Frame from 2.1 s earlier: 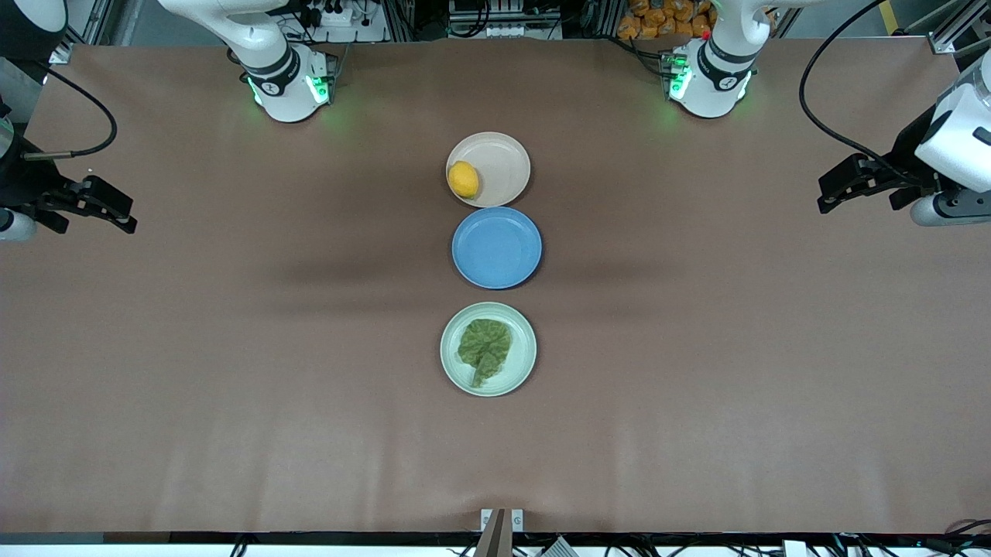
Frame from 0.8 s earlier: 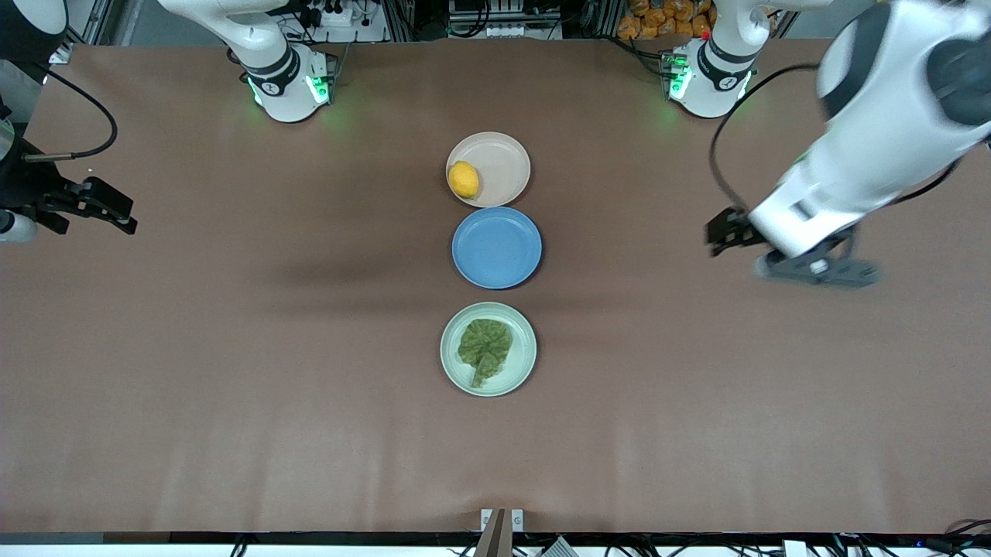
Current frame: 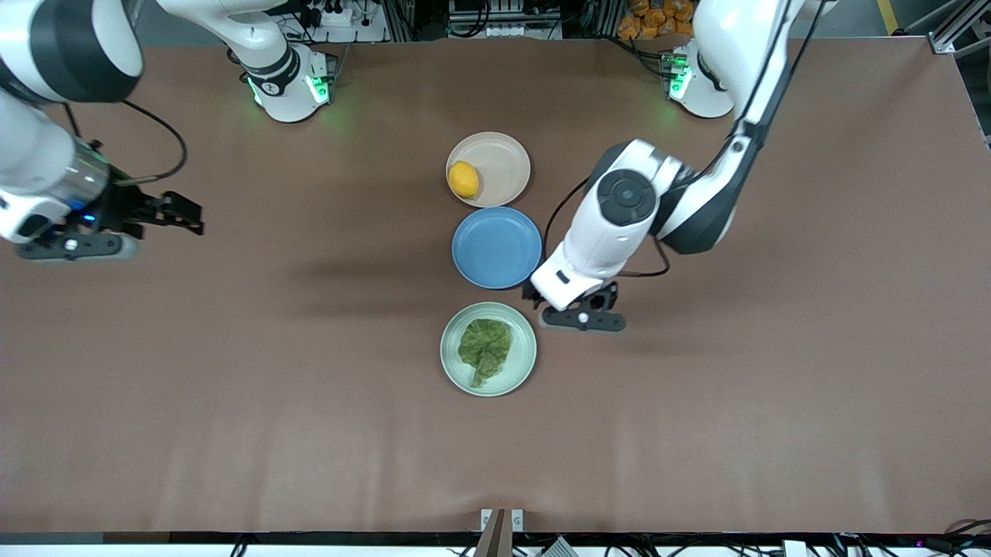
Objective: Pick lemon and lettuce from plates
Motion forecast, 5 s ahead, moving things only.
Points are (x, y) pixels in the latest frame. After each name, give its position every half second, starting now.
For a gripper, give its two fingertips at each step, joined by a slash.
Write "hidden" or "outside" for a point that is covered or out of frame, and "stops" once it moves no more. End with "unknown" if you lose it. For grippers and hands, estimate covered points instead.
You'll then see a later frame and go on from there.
green lettuce leaf: (485, 348) (485, 348) (485, 348) (485, 348) (485, 351) (482, 355) (487, 361) (525, 377) (614, 374) (699, 371) (711, 364)
robot's left gripper: (537, 304)/(584, 309) (495, 323)/(539, 333) (473, 329)/(513, 343) (471, 331)/(510, 346) (472, 337)/(509, 351) (484, 346)/(495, 350) (493, 352)/(494, 352) (522, 366)/(524, 366) (570, 361)/(571, 361) (711, 359)/(713, 359) (715, 359)/(716, 359)
robot's right gripper: (144, 233)/(199, 230) (222, 225)/(272, 224) (269, 214)/(315, 211) (321, 200)/(364, 195) (351, 201)/(394, 195) (402, 197)/(443, 196) (430, 199)/(468, 200) (440, 189)/(478, 191) (442, 179)/(479, 180) (448, 174)/(477, 175) (454, 174)/(482, 174)

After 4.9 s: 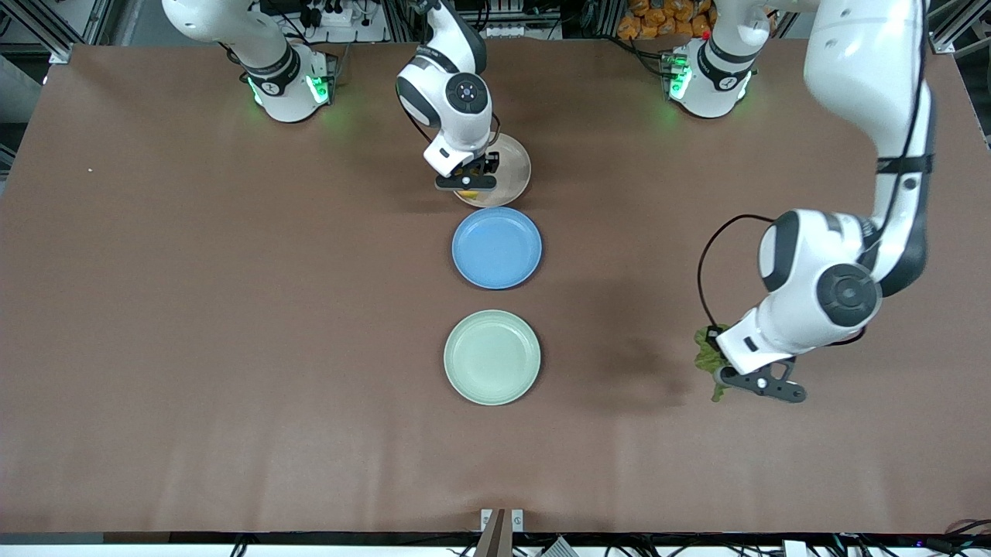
yellow lemon: (466, 183) (458, 198) (392, 254) (304, 288) (236, 309) (218, 319) (237, 316) stops
green lettuce leaf: (714, 360) (703, 372) (703, 377) (704, 371) stops
robot's left gripper: (724, 355)/(725, 355) (712, 365)/(714, 365) (705, 365)/(732, 372) (713, 375)/(761, 385) (736, 371)/(789, 382) (804, 339)/(865, 347) (844, 295)/(911, 302) (875, 254)/(946, 259) (883, 248)/(956, 253) (884, 242)/(956, 247) (879, 239)/(951, 244)
robot's right gripper: (452, 174)/(479, 175) (447, 183)/(477, 185) (380, 240)/(411, 247) (290, 279)/(323, 284) (213, 302)/(246, 303) (203, 306)/(234, 307) (195, 318)/(237, 318) (181, 322)/(226, 321) (208, 299)/(252, 297) (204, 277)/(248, 275) (163, 267)/(212, 266)

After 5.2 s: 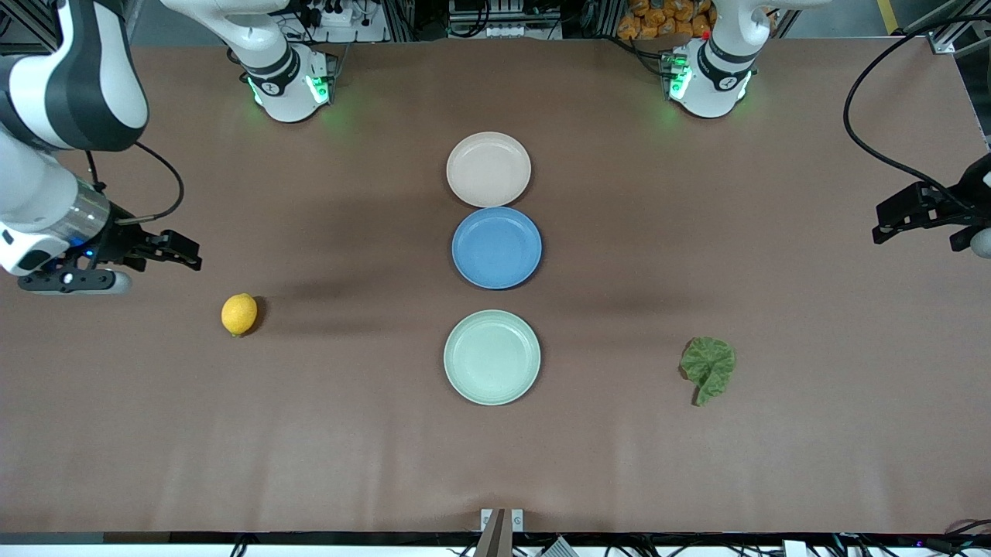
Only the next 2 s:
robot's left gripper: (877, 239)/(949, 244) (865, 238)/(936, 245) (853, 239)/(924, 244) (844, 231)/(913, 237) (829, 224)/(895, 231)
robot's right gripper: (147, 266)/(198, 265) (95, 253)/(153, 252) (78, 248)/(139, 247) (74, 246)/(133, 244) (74, 240)/(132, 237)

